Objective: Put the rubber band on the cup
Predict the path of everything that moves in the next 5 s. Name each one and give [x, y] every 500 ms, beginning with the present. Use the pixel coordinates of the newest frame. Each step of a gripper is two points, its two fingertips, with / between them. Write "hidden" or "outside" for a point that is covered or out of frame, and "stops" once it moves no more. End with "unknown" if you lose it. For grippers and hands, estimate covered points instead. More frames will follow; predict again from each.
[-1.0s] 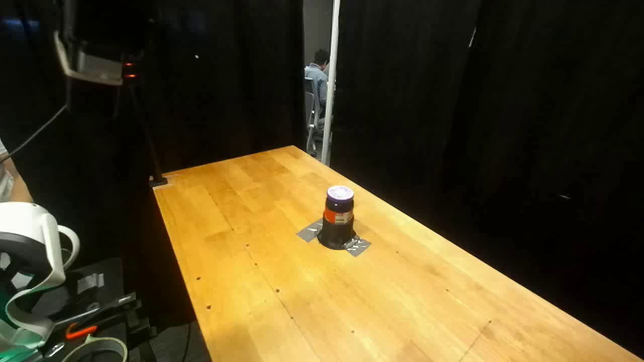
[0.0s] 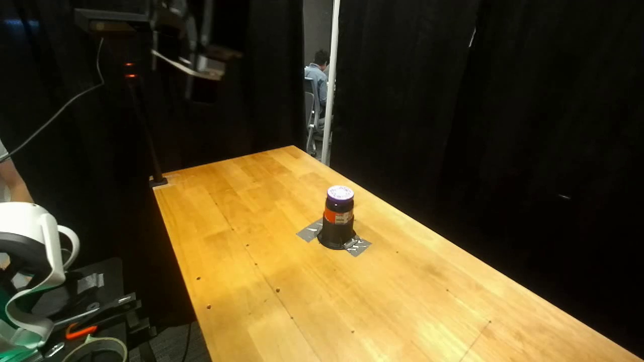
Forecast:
tan rubber band: [190, 65] [295, 110] [333, 152] [343, 168] [344, 177] [343, 186] [345, 192] [343, 197] [335, 201] [329, 206] [330, 209]
gripper: [199, 104]/[166, 77] [313, 131]/[281, 119] [348, 169]/[319, 154] [356, 179]/[330, 163] [356, 188]/[331, 172] [355, 199]/[331, 182] [358, 205]/[334, 188] [354, 211]/[331, 194] [342, 215]/[318, 197] [338, 221]/[314, 202] [336, 227]/[312, 208]

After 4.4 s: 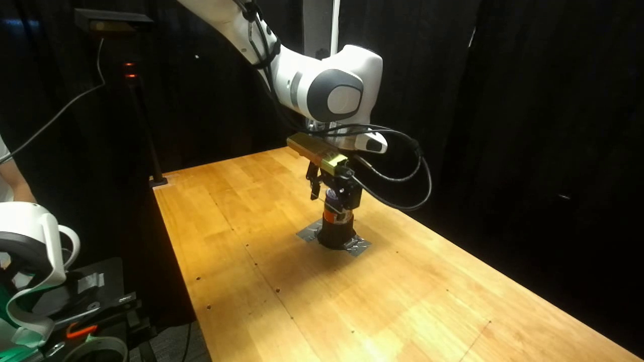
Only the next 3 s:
gripper: [339, 219]/[315, 200] [336, 227]/[312, 207] [334, 230]/[315, 215] [324, 221]/[319, 216] [317, 213]/[315, 211] [324, 203]/[321, 201] [326, 195]/[323, 193]

